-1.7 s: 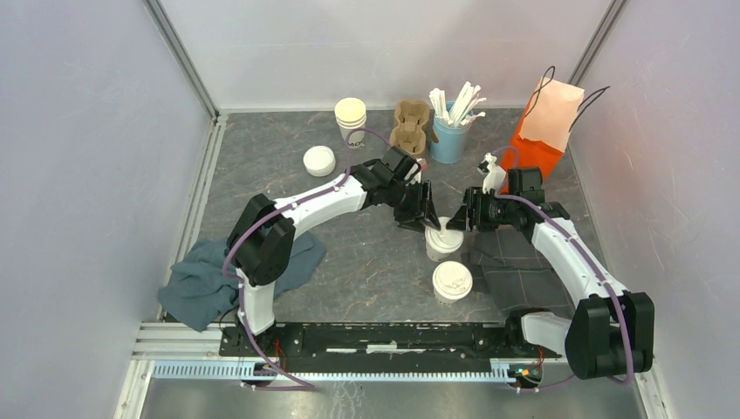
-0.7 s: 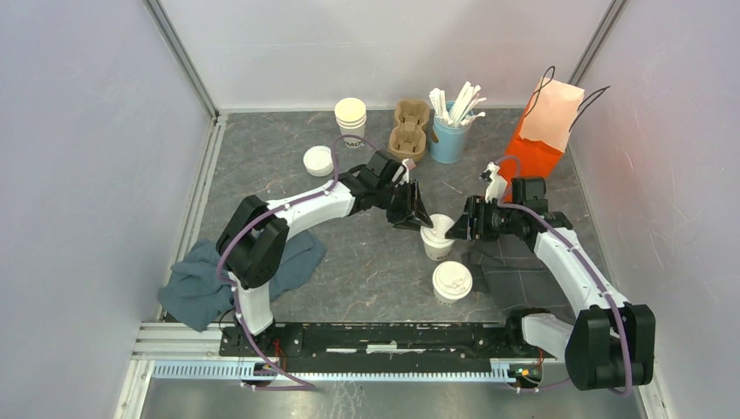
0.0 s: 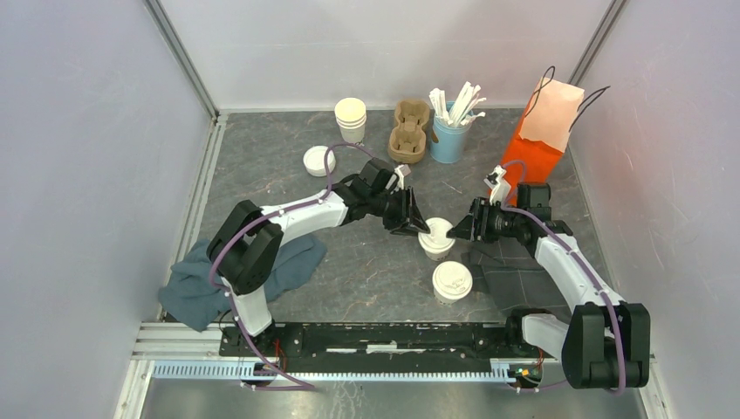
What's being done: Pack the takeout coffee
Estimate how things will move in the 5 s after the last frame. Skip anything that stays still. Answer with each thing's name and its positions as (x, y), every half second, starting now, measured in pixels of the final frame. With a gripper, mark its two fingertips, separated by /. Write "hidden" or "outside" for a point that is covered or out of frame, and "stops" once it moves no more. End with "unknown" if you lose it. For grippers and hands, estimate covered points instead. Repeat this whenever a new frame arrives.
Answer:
robot's left gripper: (421, 234)/(429, 232) (411, 235)/(430, 228) (409, 233)/(419, 228) (411, 238)/(420, 234) (412, 237)/(419, 234) (413, 238)/(419, 236) (408, 224)/(427, 219) (425, 219)/(436, 216) (428, 215)/(446, 212) (407, 221)/(429, 218) (413, 243)/(425, 241)

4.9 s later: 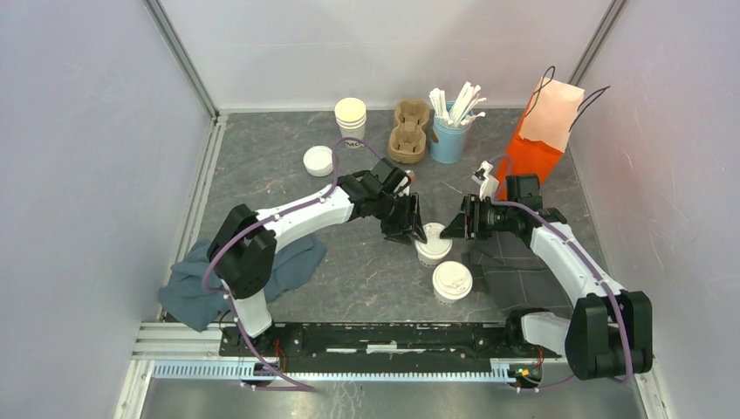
robot's right gripper: (440, 234)/(449, 235) (451, 230)/(462, 231) (453, 233)/(461, 234) (451, 239)/(459, 240) (451, 241)/(459, 242) (453, 238)/(462, 239) (453, 228)/(462, 230) (451, 234)/(459, 235) (451, 233)/(459, 233) (444, 220)/(460, 218) (440, 234)/(454, 234)

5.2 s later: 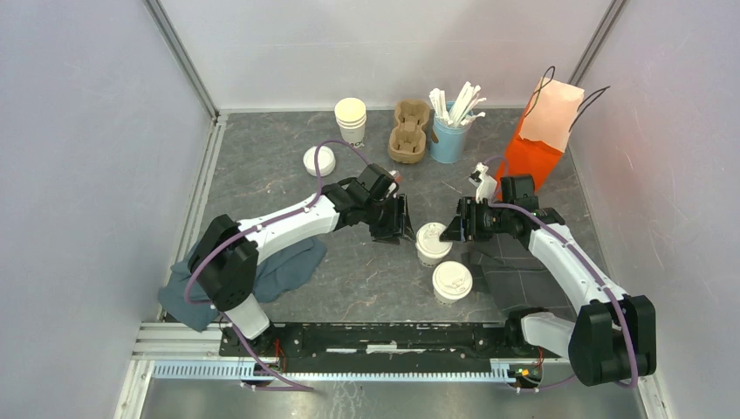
white lidded coffee cup: (434, 244) (434, 245) (437, 245) (444, 244) (450, 243) stops
robot's left gripper: (400, 242)/(415, 240) (403, 243)/(417, 241) (408, 243)/(417, 242) (419, 240)/(428, 238) (417, 242)/(434, 240) (398, 230)/(423, 228) (371, 224)/(396, 224) (331, 238)/(354, 240) (334, 235)/(363, 236) (336, 201)/(369, 207) (316, 185)/(349, 190)
robot's right gripper: (440, 237)/(452, 237) (438, 239)/(449, 238) (439, 240)/(449, 239) (446, 238)/(459, 238) (447, 236)/(467, 235) (451, 233)/(474, 230) (458, 241)/(483, 239) (493, 163)/(529, 162) (469, 137)/(504, 135) (410, 124)/(435, 116) (388, 122)/(408, 121)

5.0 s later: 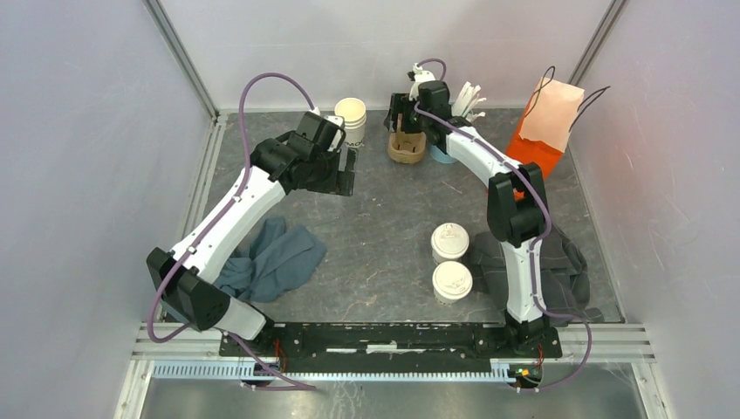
brown cardboard cup carrier: (409, 130) (409, 130) (408, 130) (408, 130) (407, 130) (407, 130) (407, 130) (407, 129) (406, 128) (400, 122) (378, 138)
robot's left gripper: (317, 186)/(350, 190) (312, 184)/(345, 190) (310, 183)/(344, 189) (310, 183)/(344, 189) (311, 183)/(344, 190) (312, 183)/(345, 190) (312, 183)/(345, 190) (312, 183)/(345, 190) (312, 183)/(345, 190) (313, 184)/(346, 191) (290, 169)/(323, 163)
robot's right gripper: (387, 122)/(408, 120) (389, 133)/(405, 133) (389, 136)/(398, 137) (390, 136)/(398, 136) (391, 133)/(398, 133) (391, 131)/(399, 131) (388, 130)/(398, 130) (391, 133)/(394, 133) (394, 134)/(395, 134) (390, 129)/(391, 129) (383, 148)/(383, 148)

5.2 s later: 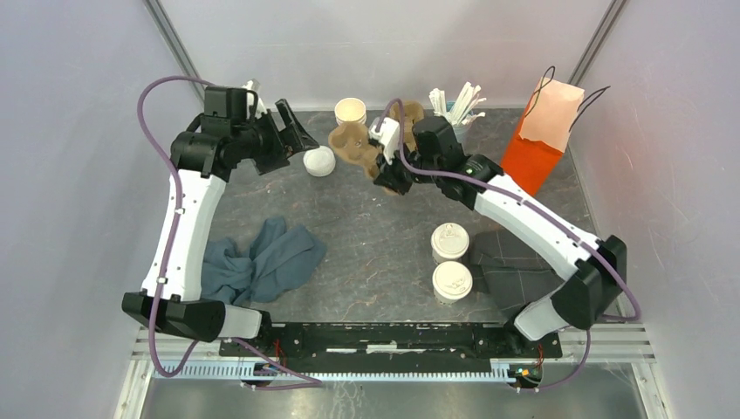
brown cardboard cup carrier: (365, 156) (366, 191) (365, 199) (363, 201) (361, 202) (360, 204) (348, 203) stops
robot's left gripper: (291, 161)/(317, 145) (316, 181)/(325, 169) (320, 178)/(329, 164) (325, 178)/(329, 172) (328, 182)/(329, 180) (328, 182)/(328, 182) (300, 180)/(300, 180) (303, 183)/(303, 183) (307, 186)/(307, 186) (308, 186)/(308, 186) (308, 180)/(308, 180)
robot's right gripper: (375, 179)/(375, 179) (381, 217)/(381, 217) (381, 224)/(381, 223) (379, 227)/(379, 227) (377, 229)/(377, 229) (378, 229)/(380, 220) (435, 183)/(470, 162) (525, 119)/(564, 132) (537, 135)/(557, 166) (539, 137)/(544, 165) (549, 150)/(549, 154)

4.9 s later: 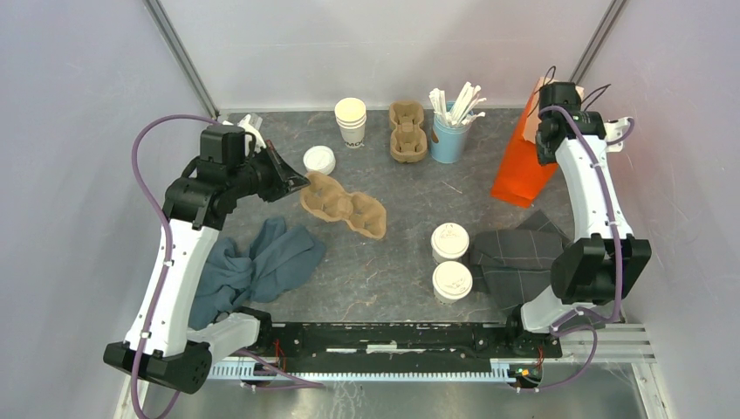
brown cardboard cup carrier: (343, 206) (343, 203) (345, 204) (332, 218) (311, 222) (317, 184) (323, 147) (319, 135) (304, 144) (289, 153) (284, 152)
orange paper bag: (539, 141) (537, 149) (535, 91) (438, 104) (366, 158) (364, 173) (362, 188) (361, 192) (358, 193) stops
robot's left gripper: (308, 182)/(308, 182) (309, 178)/(309, 178) (308, 180)/(308, 180) (291, 200)/(291, 200) (239, 214)/(239, 214) (283, 155)/(283, 155) (276, 128)/(276, 128) (275, 113)/(275, 113) (247, 117)/(247, 117) (250, 142)/(250, 142) (249, 143)/(249, 143)
robot's right gripper: (548, 147)/(548, 157) (567, 146)/(567, 146) (582, 88)/(582, 88) (487, 82)/(487, 82) (406, 139)/(406, 139) (403, 171)/(403, 171) (399, 170)/(414, 167) (403, 164)/(404, 163) (396, 161)/(396, 161) (389, 162)/(389, 162) (387, 162)/(387, 162)

